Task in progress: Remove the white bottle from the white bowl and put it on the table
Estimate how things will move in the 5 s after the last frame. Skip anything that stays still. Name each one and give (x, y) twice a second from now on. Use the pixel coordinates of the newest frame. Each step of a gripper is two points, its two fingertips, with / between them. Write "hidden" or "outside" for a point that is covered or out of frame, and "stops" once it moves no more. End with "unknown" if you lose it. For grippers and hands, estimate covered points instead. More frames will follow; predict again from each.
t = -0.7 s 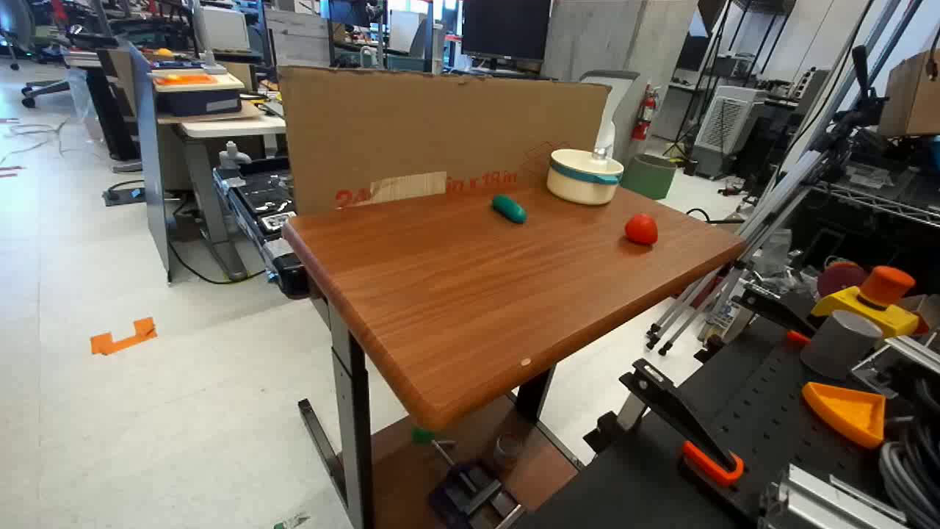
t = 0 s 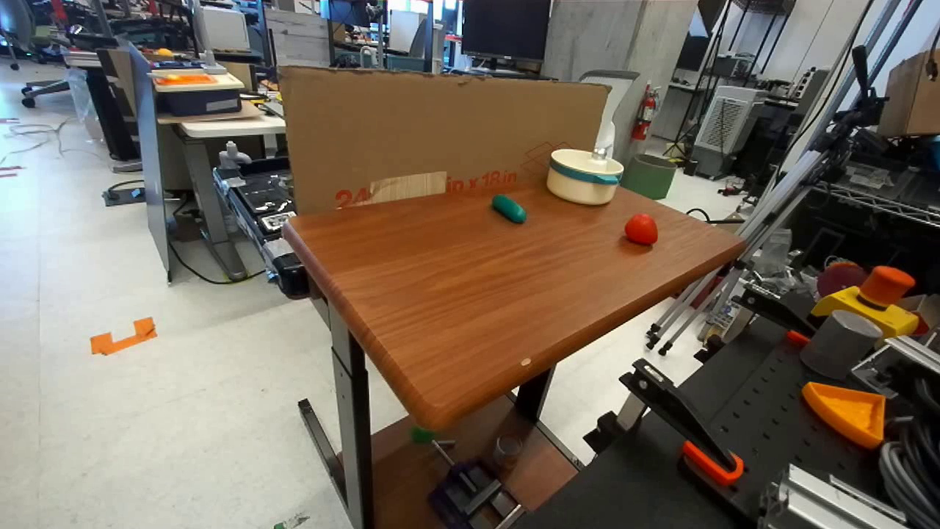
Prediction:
white bottle with silver cap: (596, 170) (596, 170) (596, 170) (596, 170) (596, 170) (596, 170) (596, 170) (596, 170) (613, 159) (644, 137) (676, 116)
gripper: outside outside outside (656, 10)/(620, 14) (603, 106)/(567, 108) (602, 143)/(567, 145) (611, 149)/(574, 151) (614, 154)/(581, 157) (603, 158)/(586, 159) (610, 112)/(594, 112) (692, 91)/(678, 90)

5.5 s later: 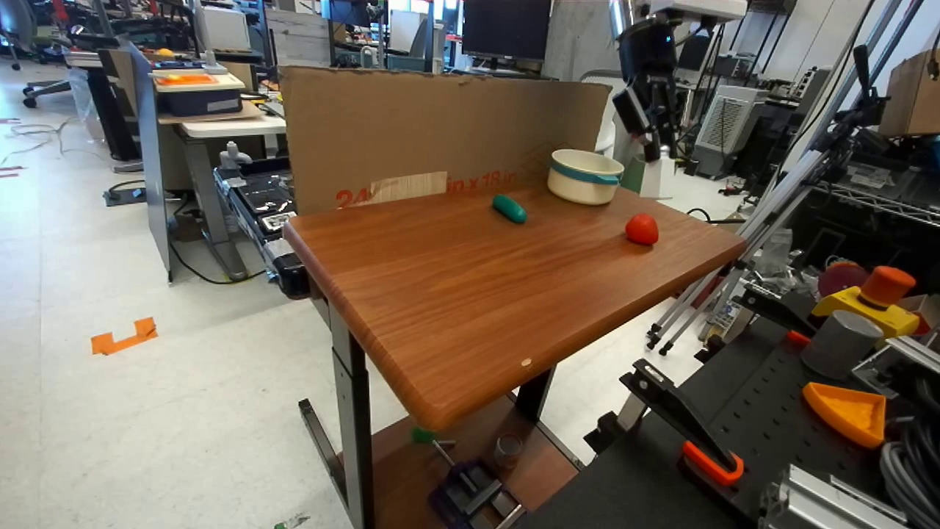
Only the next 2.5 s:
white bottle with silver cap: (658, 175) (676, 202) (661, 193) (651, 191) stops
gripper: (672, 158)/(654, 160) (688, 185)/(668, 193) (668, 173)/(651, 182) (665, 173)/(648, 182) (673, 171)/(643, 186) (685, 116)/(654, 122)

